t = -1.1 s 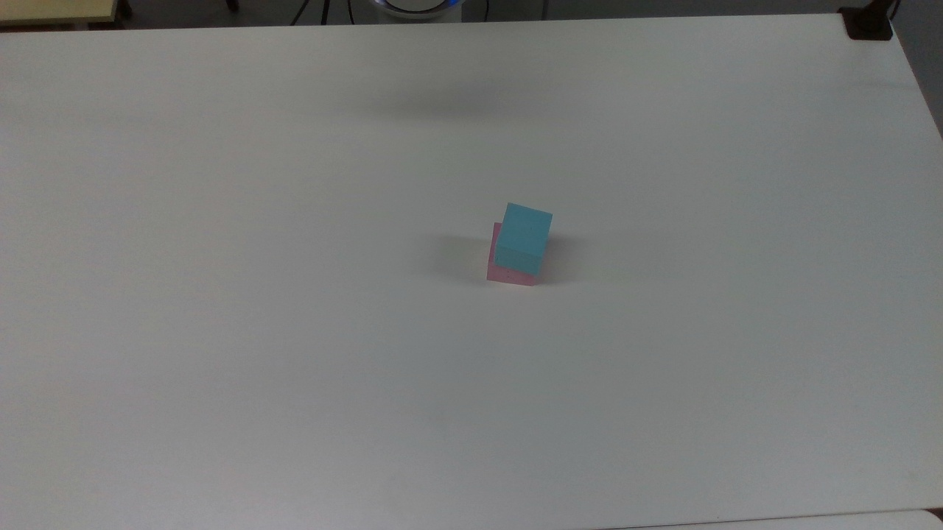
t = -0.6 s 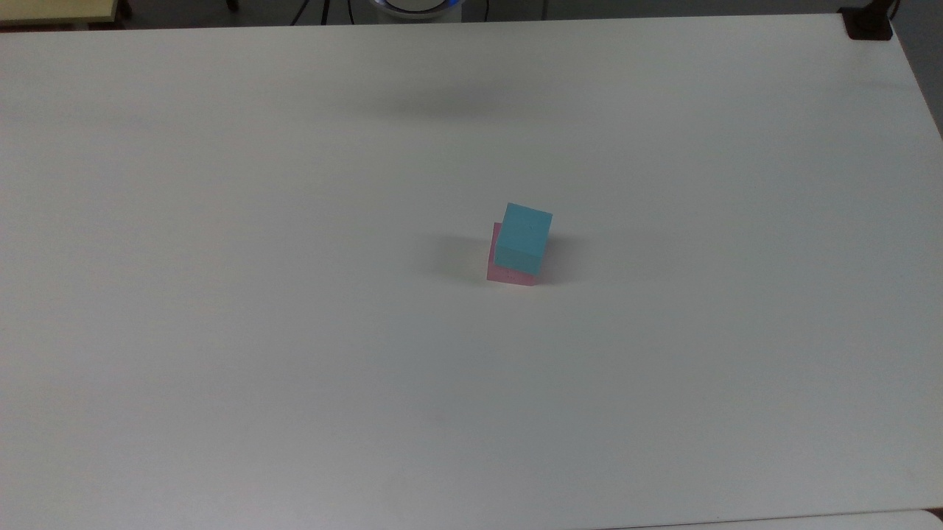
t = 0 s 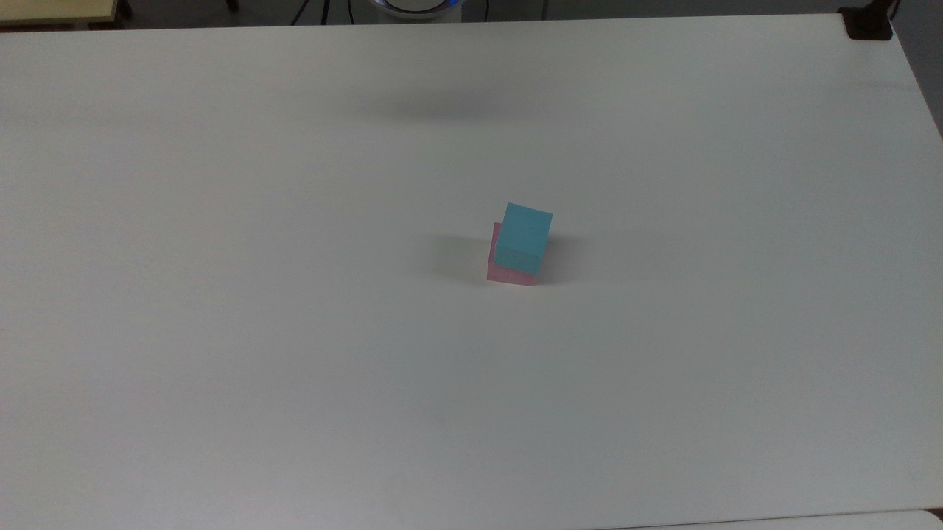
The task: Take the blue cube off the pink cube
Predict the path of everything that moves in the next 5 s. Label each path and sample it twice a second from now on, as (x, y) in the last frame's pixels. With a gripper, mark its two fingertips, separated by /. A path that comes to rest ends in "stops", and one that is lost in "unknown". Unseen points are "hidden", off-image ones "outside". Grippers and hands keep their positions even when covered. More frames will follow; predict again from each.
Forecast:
blue cube: (523, 239) (523, 239) (523, 239) (523, 239) (523, 239) (523, 239) (484, 221) (323, 169) (204, 153) (177, 162) (176, 166)
black robot gripper: outside outside (395, 149)/(477, 145) (469, 193)/(546, 196) (484, 220)/(557, 228) (499, 230)/(556, 237) (462, 212)/(512, 214) (296, 161)/(349, 160) (177, 145)/(228, 143) (145, 154)/(201, 152) (118, 131)/(185, 130)

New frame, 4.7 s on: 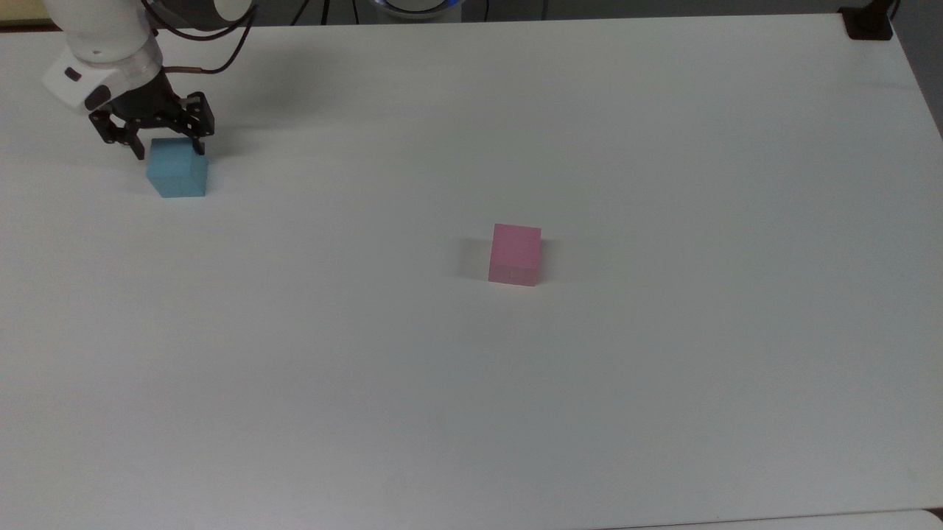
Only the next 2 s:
black robot gripper: (141, 159)/(202, 155) (102, 112)/(174, 113) outside outside outside

